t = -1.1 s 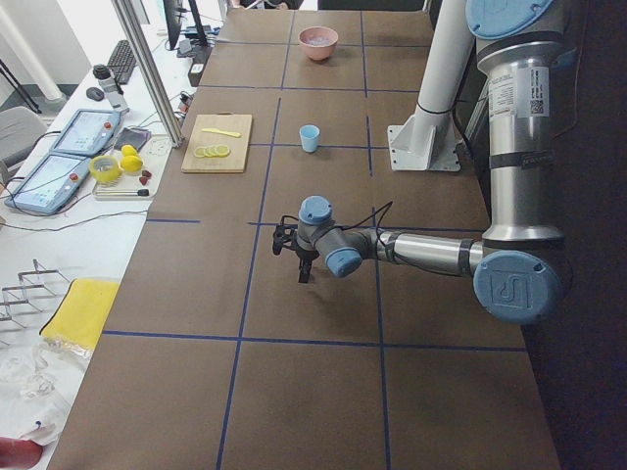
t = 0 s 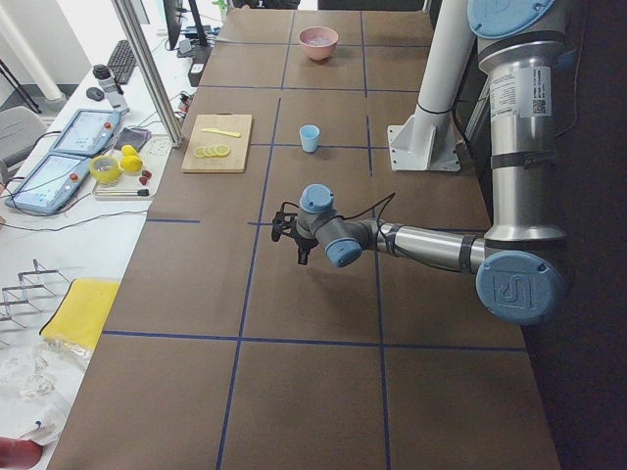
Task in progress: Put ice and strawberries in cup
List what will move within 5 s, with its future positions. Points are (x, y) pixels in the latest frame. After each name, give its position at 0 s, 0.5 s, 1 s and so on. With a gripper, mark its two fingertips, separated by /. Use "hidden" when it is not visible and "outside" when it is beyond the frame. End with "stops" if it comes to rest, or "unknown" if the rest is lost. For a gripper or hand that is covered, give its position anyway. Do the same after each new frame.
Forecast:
small red strawberry: hidden (305, 233) (301, 208) (298, 178) (303, 146) (306, 130) hidden hidden hidden hidden hidden
robot's left gripper: (302, 263)/(303, 256) (303, 240)/(304, 234) (300, 204)/(301, 199) (301, 165)/(302, 160) (308, 139)/(308, 134) (306, 126)/(306, 122) (308, 119)/(308, 115) (308, 121)/(307, 112) (308, 122)/(307, 108) (301, 143)/(304, 127) (275, 180)/(285, 162)

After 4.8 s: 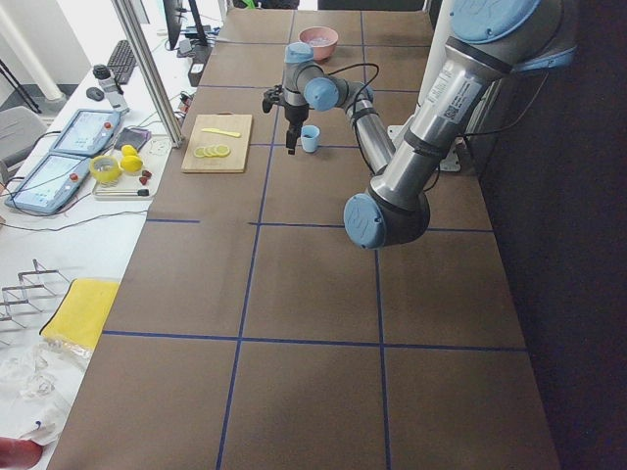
robot's left gripper: (287, 162)/(294, 145) (264, 212)/(277, 190) (258, 285)/(271, 255) (273, 321)/(282, 287) (286, 341)/(296, 306) (296, 349)/(303, 313) stops

